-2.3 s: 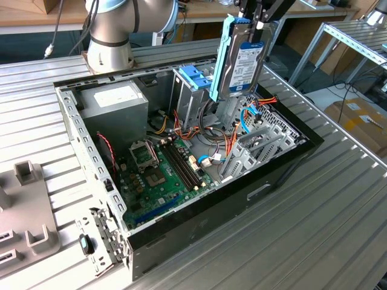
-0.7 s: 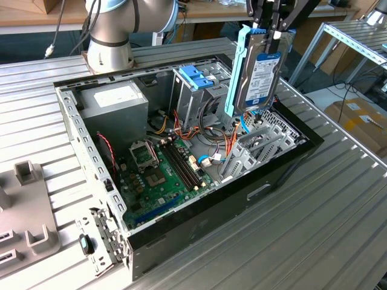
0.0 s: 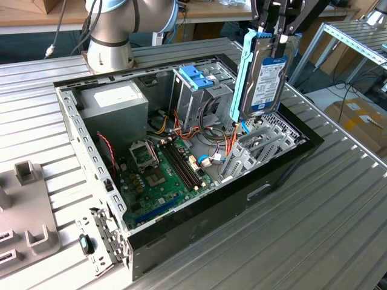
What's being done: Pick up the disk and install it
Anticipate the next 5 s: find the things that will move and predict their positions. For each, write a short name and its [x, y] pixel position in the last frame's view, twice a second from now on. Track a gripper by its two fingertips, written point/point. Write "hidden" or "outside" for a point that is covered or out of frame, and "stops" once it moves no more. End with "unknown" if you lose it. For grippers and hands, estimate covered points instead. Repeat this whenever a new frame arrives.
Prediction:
hard disk in blue caddy: [264, 76] [266, 80] [271, 85] [273, 87] [274, 88] stops
gripper: [266, 51]/[277, 56] [267, 53]/[278, 59] [276, 60]/[287, 66] [278, 62]/[290, 68] stops

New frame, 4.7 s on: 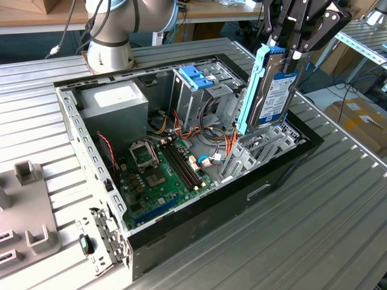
hard disk in blue caddy: [272, 90] [272, 90] [271, 90] [270, 90] [272, 92] [274, 94] [275, 97] [275, 98] stops
gripper: [277, 64]/[289, 70] [277, 64]/[288, 70] [276, 64]/[287, 70] [276, 64]/[286, 71] [278, 67]/[289, 74] [280, 69]/[291, 76] [281, 71]/[292, 79] [281, 74]/[292, 81] stops

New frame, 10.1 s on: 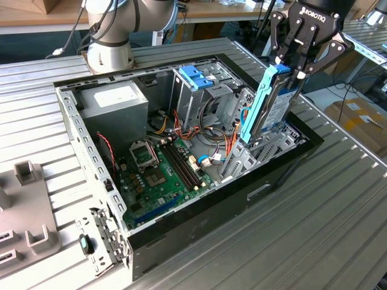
hard disk in blue caddy: [275, 103] [275, 104] [275, 104] [275, 104] [275, 104] [275, 105] [275, 106] [275, 106] [273, 109] [272, 111] [270, 114]
gripper: [281, 79]/[292, 86] [281, 79]/[292, 86] [281, 79]/[292, 86] [281, 79]/[292, 87] [281, 80]/[292, 88] [281, 80]/[292, 88] [282, 81]/[293, 89] [281, 82]/[292, 90] [280, 83]/[291, 91] [279, 86]/[290, 93] [277, 90]/[287, 97]

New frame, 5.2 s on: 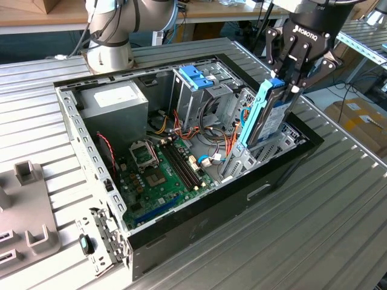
hard disk in blue caddy: [270, 115] [267, 119] [265, 124] [262, 128] [260, 133] [259, 134] [258, 136] [258, 136] [257, 139] [250, 150] [248, 154]
gripper: [276, 91]/[286, 99] [273, 96]/[283, 104] [271, 101]/[281, 108] [268, 107]/[277, 114] [265, 113]/[274, 120] [264, 115]/[273, 123] [264, 115]/[273, 123] [262, 114]/[274, 124] [262, 114]/[274, 124] [260, 111]/[278, 125] [258, 111]/[276, 127]

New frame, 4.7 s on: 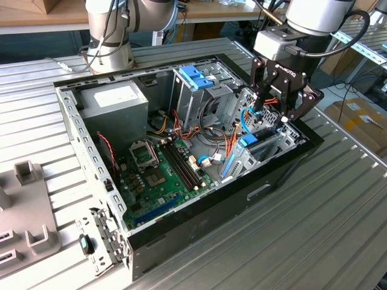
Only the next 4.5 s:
gripper: [259, 110]/[278, 126] [256, 114]/[274, 130] [255, 117]/[272, 133] [255, 117]/[272, 133] [256, 116]/[273, 132] [256, 116]/[273, 132] [257, 115]/[274, 131] [257, 114]/[274, 130] stops

